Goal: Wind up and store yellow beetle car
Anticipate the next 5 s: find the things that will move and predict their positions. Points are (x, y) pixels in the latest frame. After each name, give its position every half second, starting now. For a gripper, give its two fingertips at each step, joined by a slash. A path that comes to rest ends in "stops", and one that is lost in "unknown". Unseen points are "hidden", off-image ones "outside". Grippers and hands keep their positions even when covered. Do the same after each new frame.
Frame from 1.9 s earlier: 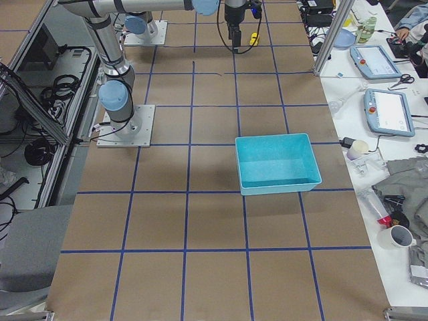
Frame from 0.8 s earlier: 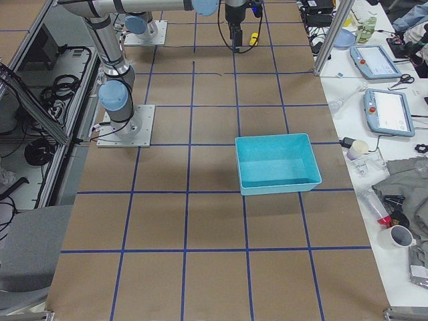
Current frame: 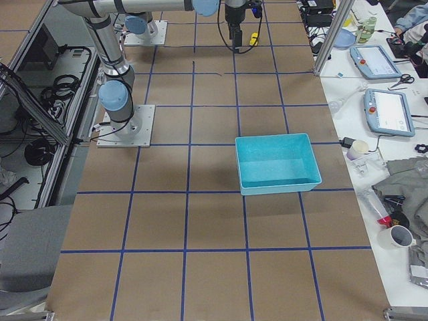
robot's left gripper: outside/(236, 1) outside/(236, 2) outside/(236, 2) outside/(236, 1) outside/(236, 0) outside/(244, 4) (250, 9)/(260, 14) (252, 24)/(265, 26) (251, 32)/(265, 34) (249, 37)/(262, 39) (252, 40)/(260, 41)

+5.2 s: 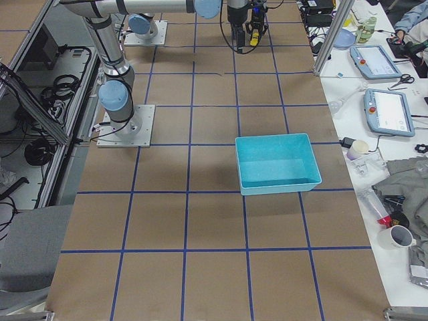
yellow toy beetle car: (254, 39) (258, 39) (258, 41) (257, 43) (256, 39) (256, 33) (255, 29) (254, 25) (256, 55) (258, 86) (259, 111)
robot's left gripper: (254, 40)/(260, 41) (257, 42)/(264, 41) (257, 45)/(264, 44) (255, 45)/(262, 45) (255, 42)/(261, 42) (254, 37)/(261, 37) (252, 30)/(258, 30) (251, 25)/(259, 25) (251, 16)/(264, 16) outside outside

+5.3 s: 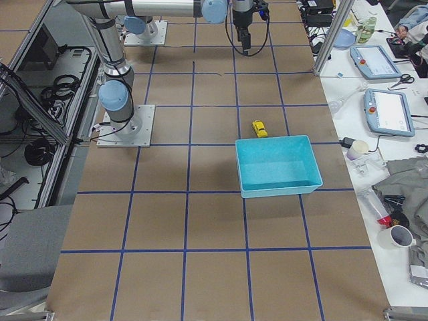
yellow toy beetle car: (259, 129) (259, 129) (259, 129) (259, 129) (259, 129) (259, 129) (260, 129) (261, 128) (265, 131) (272, 142) (279, 153)
robot's right gripper: (241, 43)/(245, 55) (241, 43)/(245, 55) (241, 43)/(246, 56) (244, 64)/(257, 75) (250, 98)/(268, 102) (253, 116)/(270, 115) (252, 125)/(269, 124) (253, 129)/(264, 128) (258, 121)/(267, 120) (267, 131)/(277, 131) (273, 154)/(283, 155)

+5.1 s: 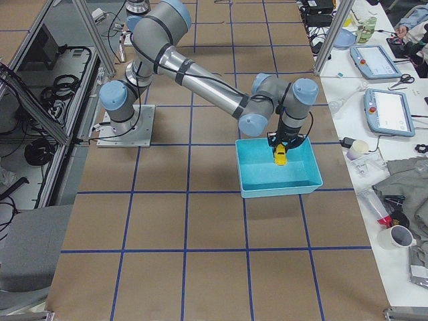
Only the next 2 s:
yellow toy beetle car: (280, 154) (274, 165) (269, 171) stops
robot's right gripper: (273, 157)/(283, 157) (268, 164)/(278, 163) (264, 164)/(279, 163) (259, 119)/(279, 123) (254, 73)/(273, 79)

